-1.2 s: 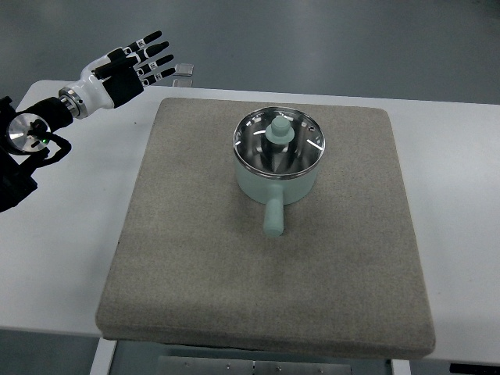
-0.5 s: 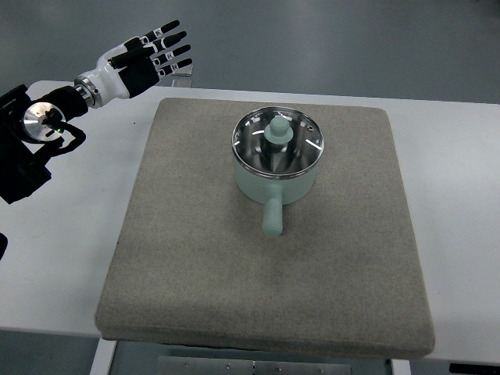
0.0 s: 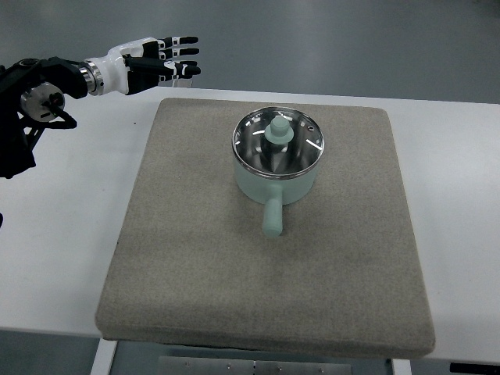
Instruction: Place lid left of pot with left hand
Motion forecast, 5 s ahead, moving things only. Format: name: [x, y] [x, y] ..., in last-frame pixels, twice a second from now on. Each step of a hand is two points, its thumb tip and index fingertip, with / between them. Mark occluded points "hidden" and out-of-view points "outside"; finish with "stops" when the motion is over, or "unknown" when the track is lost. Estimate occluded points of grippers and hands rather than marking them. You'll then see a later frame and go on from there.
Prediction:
glass lid with mint green knob: [278, 141] [279, 141] [278, 141] [278, 141] [278, 141] [278, 141] [278, 141] [278, 141] [277, 141] [276, 139] [279, 128]
black and white robot hand: [199, 71]/[197, 39] [211, 82]/[223, 32] [233, 106]/[265, 57] [252, 130]/[299, 84] [260, 145]/[305, 108] [264, 141]/[304, 115] [267, 139]/[298, 121] [270, 139]/[296, 125] [271, 137]/[291, 128] [272, 132]/[289, 125] [275, 120]/[293, 113]

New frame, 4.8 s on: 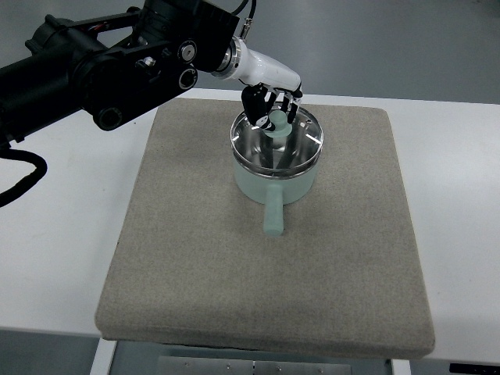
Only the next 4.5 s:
glass lid with mint green knob: [277, 136] [282, 118] [205, 99] [184, 139] [190, 142] [192, 144] stops
black and white robot hand: [273, 129]/[290, 122] [277, 109]/[295, 102] [201, 88]/[216, 80] [179, 130]/[192, 121] [184, 133]/[197, 122] [181, 100]/[189, 83] [177, 59]/[178, 33] [153, 32]/[153, 6] [122, 41]/[138, 24] [111, 53]/[145, 30]

